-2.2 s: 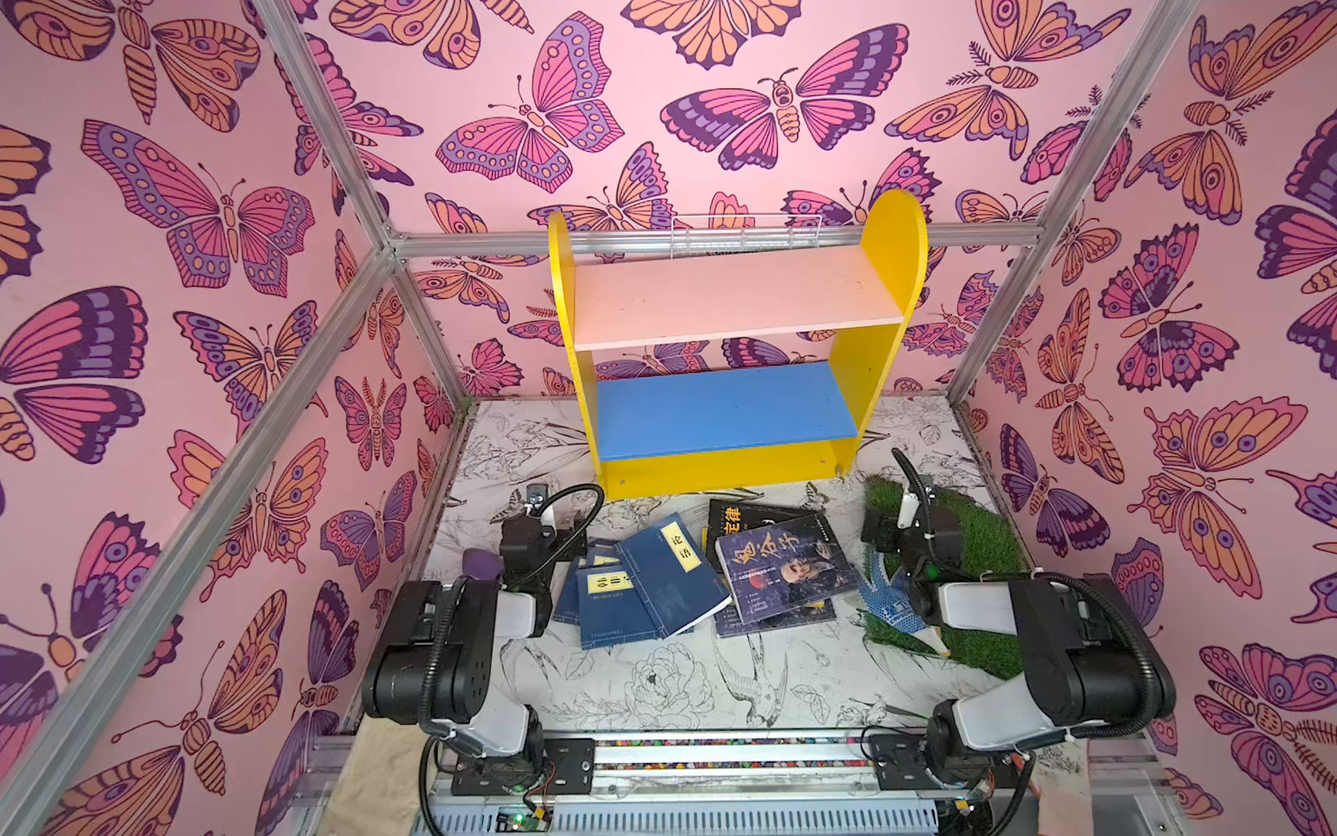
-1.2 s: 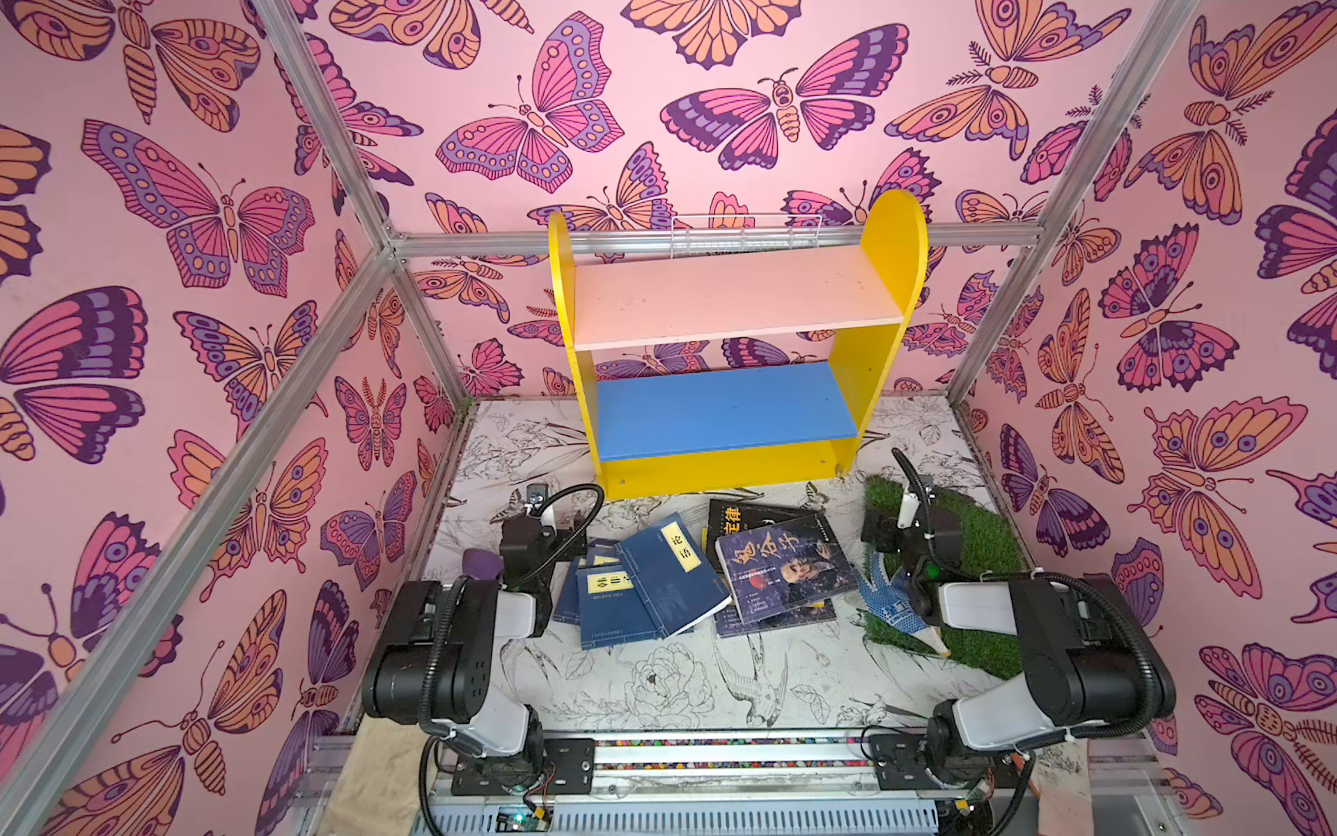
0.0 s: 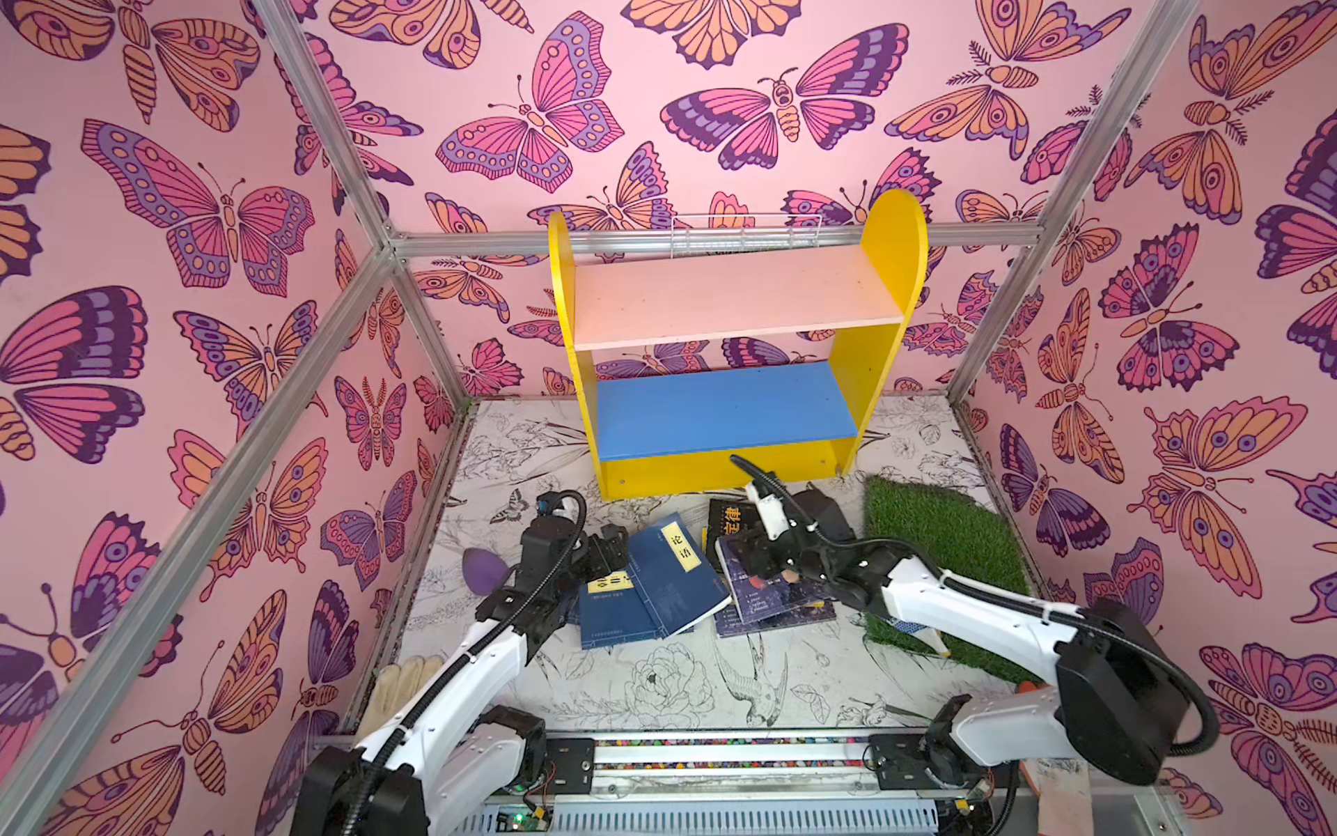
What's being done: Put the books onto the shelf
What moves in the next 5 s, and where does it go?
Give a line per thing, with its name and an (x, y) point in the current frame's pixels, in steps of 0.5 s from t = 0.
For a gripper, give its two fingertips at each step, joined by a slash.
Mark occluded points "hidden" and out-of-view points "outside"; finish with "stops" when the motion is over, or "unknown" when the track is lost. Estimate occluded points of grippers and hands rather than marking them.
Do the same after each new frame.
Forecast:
blue book with yellow label: (675, 573) (675, 574) (678, 579) (675, 566) (654, 525) (651, 485) (652, 445) (659, 440) (688, 426) (657, 423) (653, 416)
left gripper: (614, 529)/(627, 558) (640, 529)/(648, 553) (642, 537)/(645, 558) (629, 527)/(632, 544) (604, 497)/(608, 510) (593, 472)/(598, 484) (585, 447)/(591, 460) (587, 461)/(594, 476) (587, 517)/(597, 540) (579, 548)/(588, 569) (582, 551)/(590, 573)
right gripper: (737, 568)/(735, 539) (713, 580)/(711, 551) (709, 580)/(707, 553) (710, 575)/(710, 551) (715, 566)/(719, 543) (699, 533)/(703, 515) (677, 493)/(681, 483) (695, 482)/(693, 469) (718, 457)/(724, 447) (691, 444)/(695, 435) (683, 430)/(689, 421)

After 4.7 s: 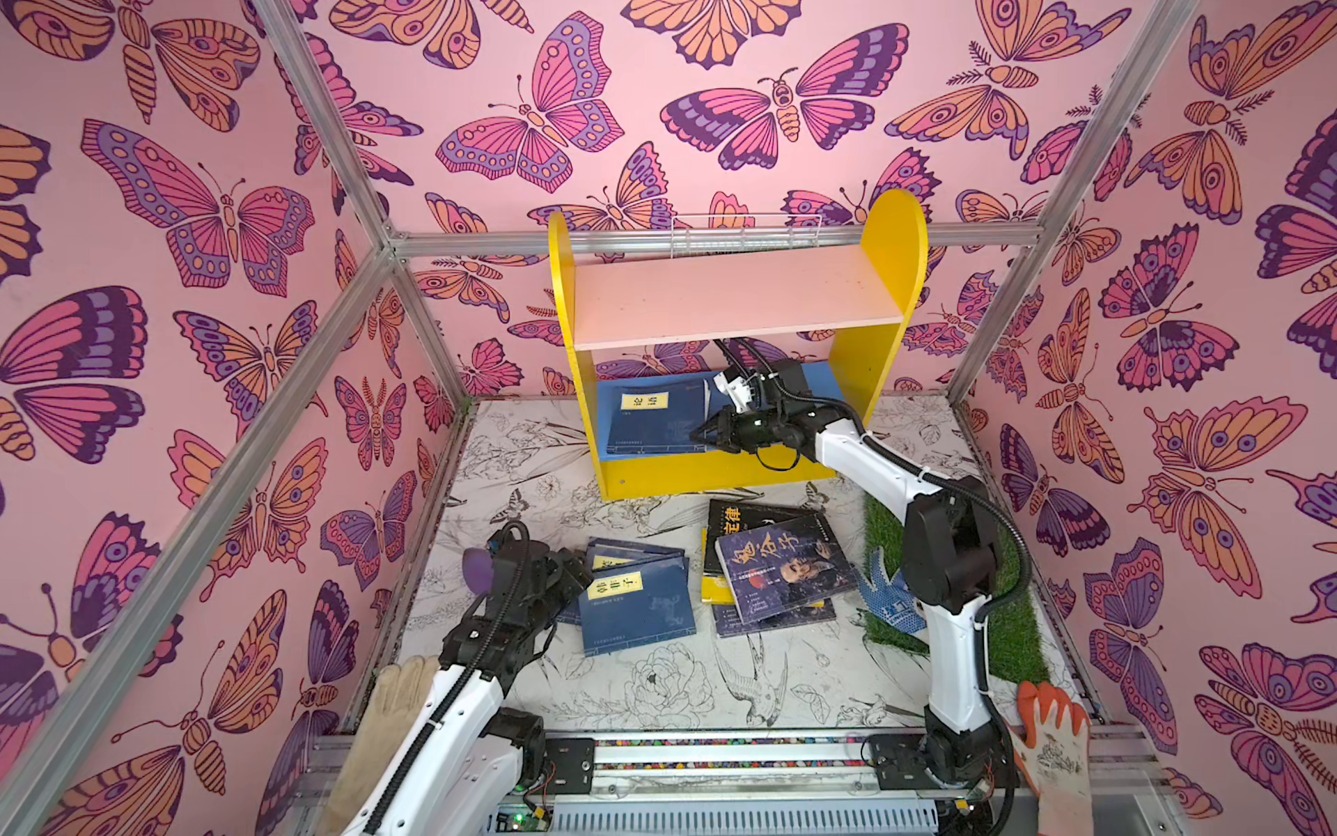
blue book with yellow label: (635, 604) (635, 604) (635, 604) (635, 604) (635, 604) (635, 604) (635, 604) (633, 595) (637, 564) (642, 540) (648, 538)
navy book with yellow label: (633, 585) (633, 585) (633, 585) (633, 585) (633, 585) (633, 585) (633, 585) (635, 578) (640, 561) (645, 548) (648, 542)
left gripper: (581, 550)/(589, 571) (583, 552)/(591, 575) (585, 555)/(595, 578) (587, 565)/(599, 588) (585, 572)/(598, 597) (587, 575)/(600, 600) (583, 596)/(593, 619) (583, 592)/(593, 613) (590, 575)/(600, 592) (595, 563)/(606, 578) (595, 566)/(605, 581)
right gripper: (689, 439)/(694, 431) (679, 424)/(685, 414) (697, 421)/(702, 405) (687, 415)/(691, 402) (680, 417)/(684, 405) (704, 493)/(700, 470) (687, 637)/(679, 598) (682, 622)/(675, 584) (682, 584)/(682, 558) (685, 558)/(689, 541) (689, 558)/(694, 541)

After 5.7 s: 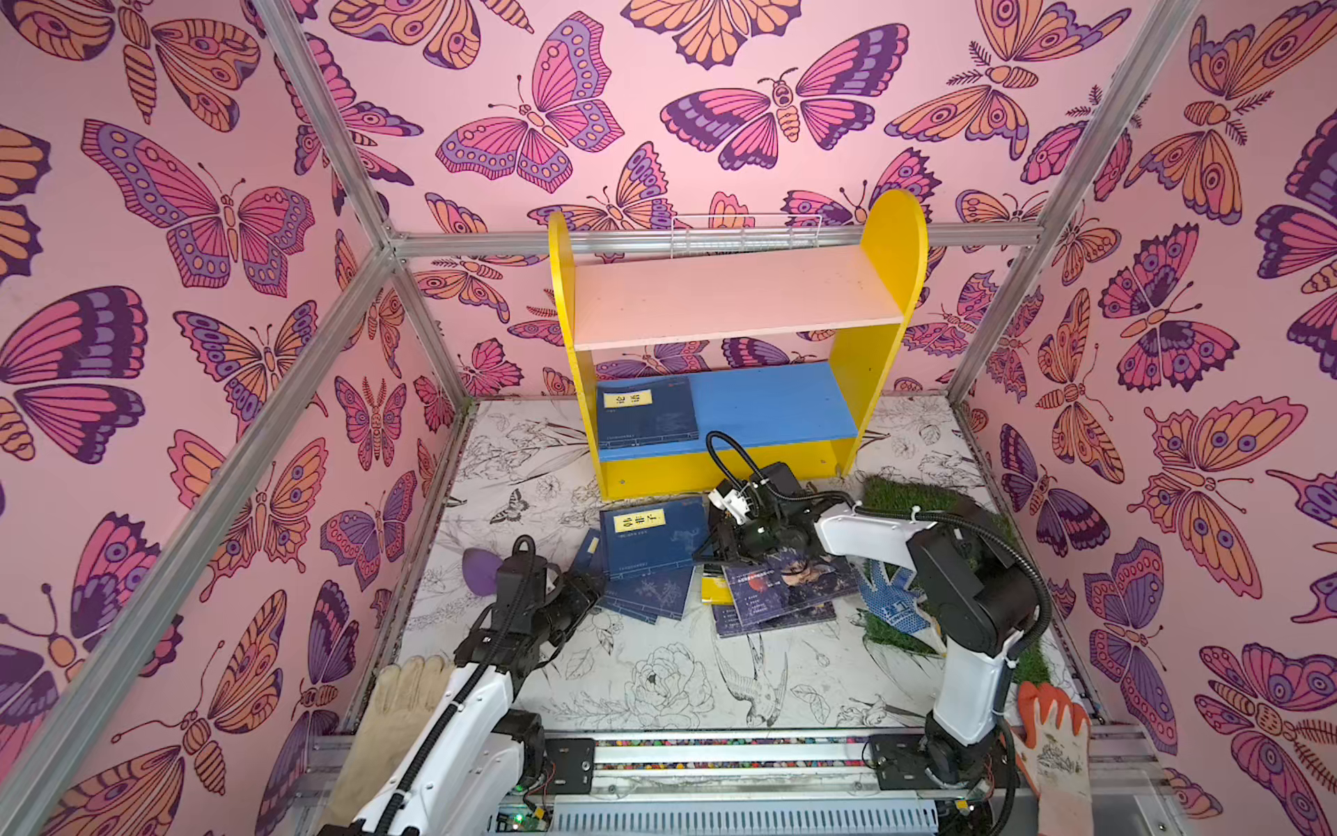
blue book with yellow label: (656, 535) (658, 533) (658, 533) (659, 533) (661, 532) (663, 531) (667, 529) (674, 525) (681, 521) (681, 493) (671, 428)
left gripper: (595, 571)/(604, 585) (600, 532)/(612, 556) (619, 522)/(629, 541) (621, 529)/(632, 548) (625, 530)/(634, 548) (629, 530)/(637, 549) (630, 533)/(638, 551) (628, 537)/(636, 556) (626, 541)/(634, 560) (614, 554)/(623, 573) (587, 579)/(598, 600)
right gripper: (696, 558)/(700, 541) (698, 556)/(702, 539) (698, 556)/(702, 539) (700, 554)/(705, 539) (703, 553)/(708, 538) (706, 552)/(711, 538) (710, 549)/(715, 535) (715, 543)/(720, 529) (720, 537)/(726, 524) (717, 509)/(723, 497) (702, 449)/(708, 439)

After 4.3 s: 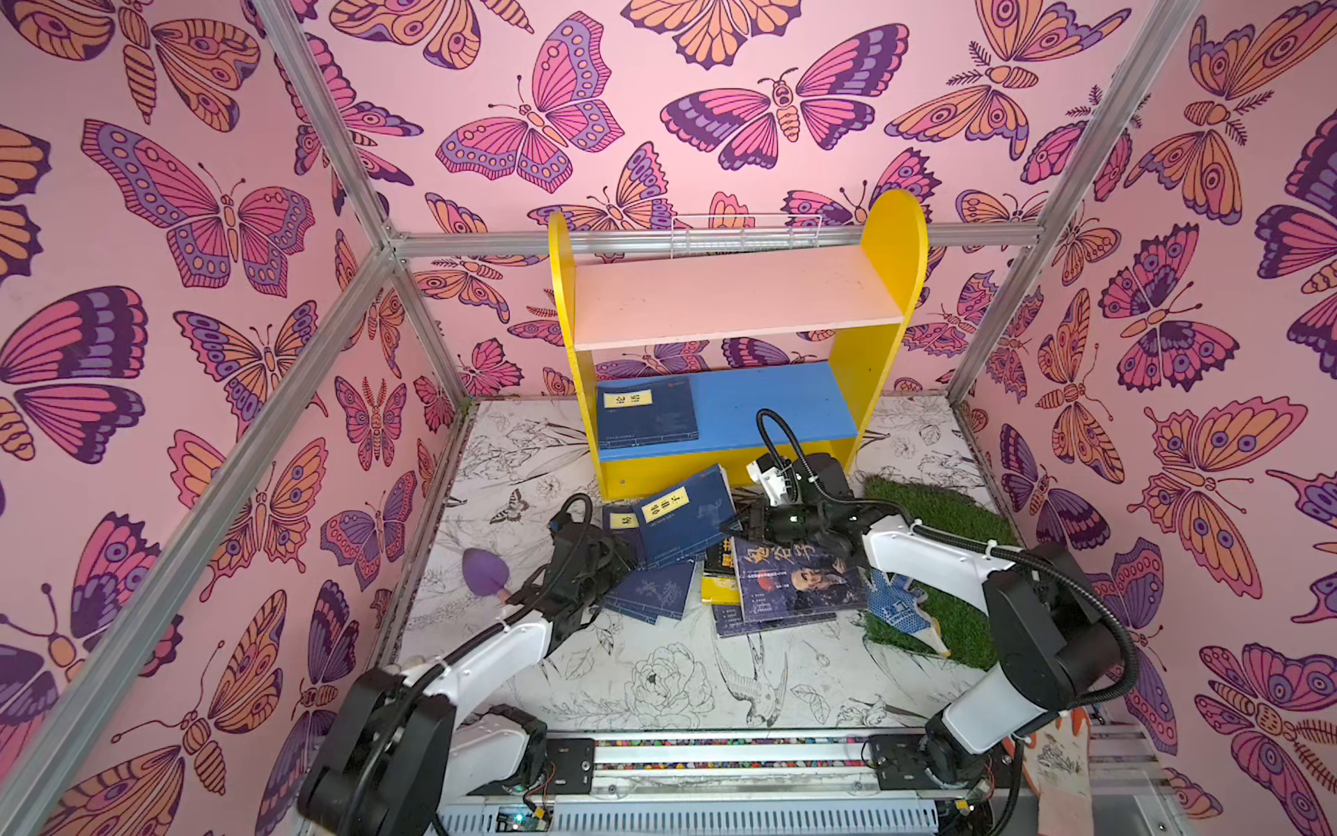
blue book with yellow label: (685, 518) (675, 454) (660, 410) (654, 408) stops
left gripper: (625, 543)/(633, 562) (598, 569)/(608, 589) (587, 583)/(598, 606) stops
right gripper: (723, 533)/(729, 520) (708, 473)/(714, 462) (689, 428)/(696, 420) (683, 427)/(689, 419) (679, 424)/(685, 415) (678, 422)/(684, 413) (675, 421)/(682, 412) (676, 423)/(684, 412) (686, 423)/(694, 407) stops

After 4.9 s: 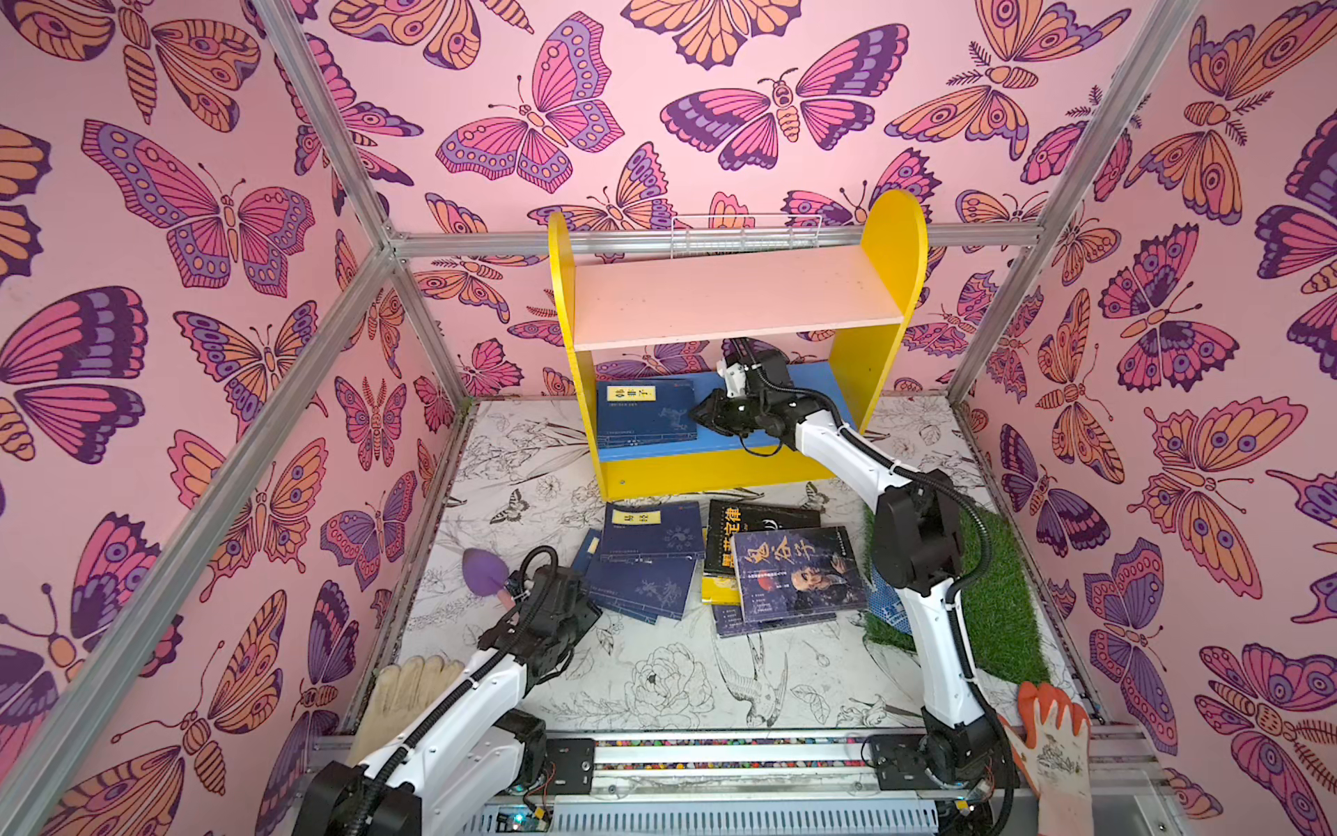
navy book with yellow label: (652, 533) (652, 533) (653, 532) (654, 531) (652, 527) (640, 511) (627, 485) (622, 467) (619, 462) (619, 458) (631, 446)
left gripper: (587, 585)/(598, 608) (590, 560)/(600, 586) (599, 544)/(609, 569) (610, 537)/(620, 558) (615, 533)/(622, 549) (603, 526)/(610, 538) (586, 510)/(597, 522) (583, 493)/(593, 504) (582, 488)/(591, 498) (583, 484)/(591, 495) (586, 494)/(596, 509)
right gripper: (691, 418)/(698, 403) (715, 443)/(720, 429) (706, 495)/(711, 480) (683, 545)/(689, 531) (684, 543)/(691, 528) (686, 532)/(692, 517) (683, 515)/(684, 501) (679, 500)/(674, 485) (677, 496)/(673, 482) (678, 491)/(674, 478) (683, 471)/(684, 460)

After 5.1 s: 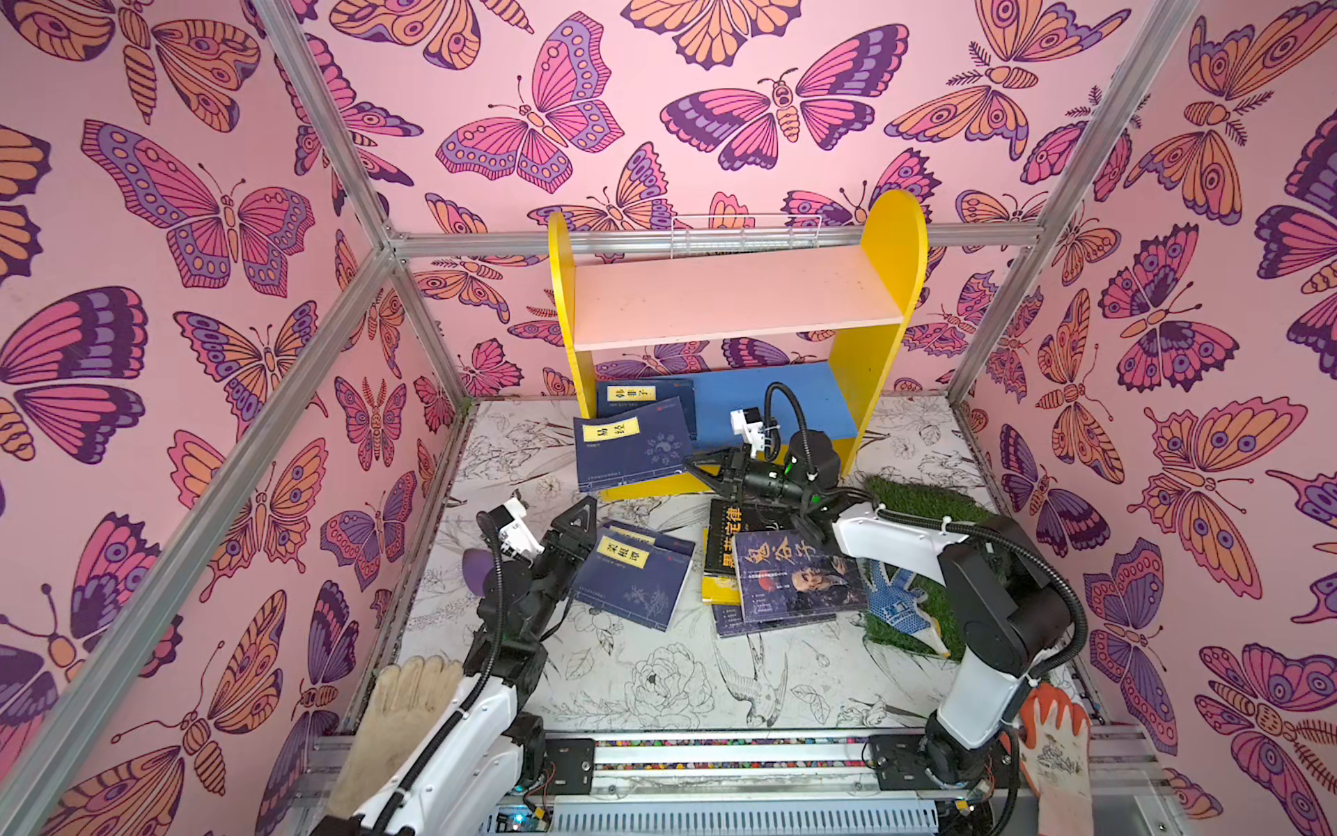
navy book with yellow label: (635, 443) (663, 403) (650, 386) (645, 392) (643, 398) stops
left gripper: (587, 497)/(598, 514) (574, 558)/(585, 575) (572, 568)/(585, 587) (572, 570)/(585, 589) (572, 571)/(585, 589) (572, 571)/(585, 589) (573, 571)/(586, 590) (575, 573)/(587, 591) (577, 573)/(589, 593) (587, 550)/(599, 572) (594, 541)/(605, 563)
right gripper: (685, 466)/(687, 456) (709, 427)/(713, 419) (694, 410)/(700, 401) (688, 417)/(694, 408) (686, 424)/(692, 416) (687, 426)/(694, 418) (684, 424)/(690, 415) (677, 420)/(683, 410) (695, 454)/(698, 439) (689, 551)/(689, 525) (672, 595)/(676, 565)

